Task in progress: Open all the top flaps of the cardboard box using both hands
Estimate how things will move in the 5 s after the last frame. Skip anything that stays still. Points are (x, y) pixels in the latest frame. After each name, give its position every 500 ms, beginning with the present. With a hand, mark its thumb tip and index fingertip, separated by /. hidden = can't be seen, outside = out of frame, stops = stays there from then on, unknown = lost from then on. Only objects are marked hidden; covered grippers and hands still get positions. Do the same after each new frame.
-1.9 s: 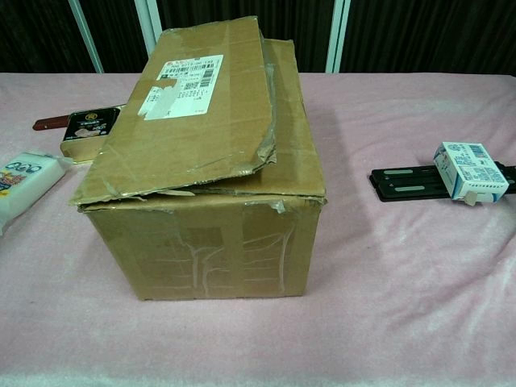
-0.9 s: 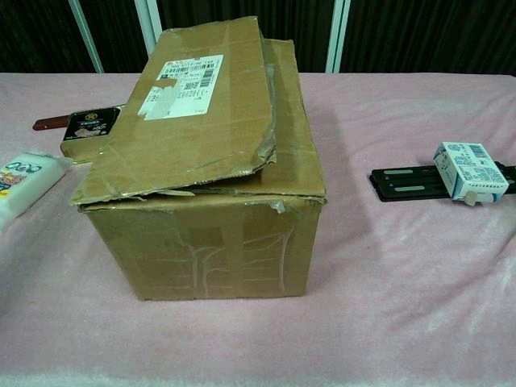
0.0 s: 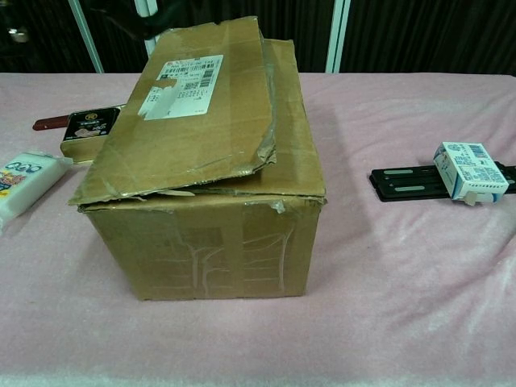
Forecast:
brown cardboard box: (208, 164) (208, 164) (203, 164) (202, 163) (194, 157) (189, 161) (198, 171) stops
left hand: (179, 6)/(218, 21) (282, 44)/(293, 69) (262, 21)/(260, 55) (250, 8)/(240, 47) outside outside outside outside outside outside outside
right hand: outside outside outside outside outside outside outside outside outside (125, 26)/(87, 44) (116, 83)/(116, 122)

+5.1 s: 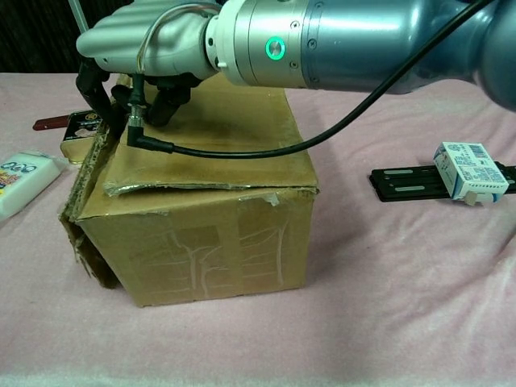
brown cardboard box: (195, 171) (199, 171) (214, 168) (214, 168) (211, 161) (210, 166) (217, 161) (227, 155) (248, 161) (217, 175) (214, 176)
right hand: (115, 91)/(119, 132) (126, 94)/(128, 127) (156, 92)/(145, 122) (163, 66)/(150, 89) (184, 27)/(160, 37) outside outside outside outside outside outside

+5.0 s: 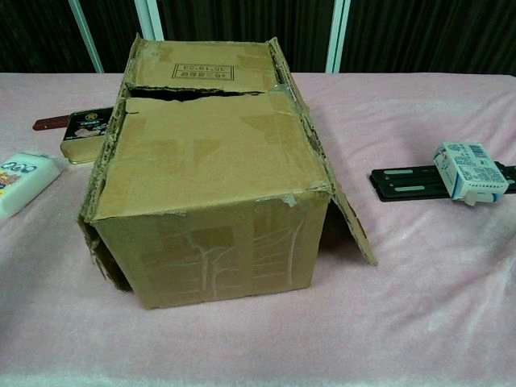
brown cardboard box: (214, 176) (214, 176) (214, 176) (214, 174) (210, 166) (205, 152) (209, 146) (217, 189) (221, 210) stops
left hand: outside outside (184, 49)/(224, 52) (220, 64)/(254, 76) (230, 28)/(269, 32) outside outside (361, 3)/(420, 37) (335, 2)/(389, 37) outside outside

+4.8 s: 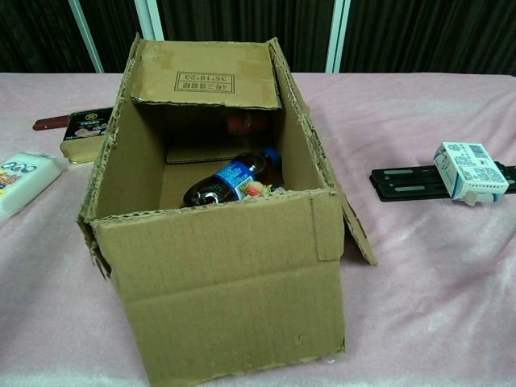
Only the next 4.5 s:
brown cardboard box: (221, 210) (221, 210) (221, 210) (223, 208) (225, 201) (226, 189) (224, 179) (224, 179) (227, 190) (227, 190)
right hand: outside (314, 102)/(264, 36) (266, 143)/(223, 94) (233, 175)/(197, 142) (225, 166)/(196, 135) (202, 116)/(181, 81) (192, 42)/(185, 10) (192, 13)/(187, 0) (211, 34)/(202, 12) (382, 29)/(363, 0)

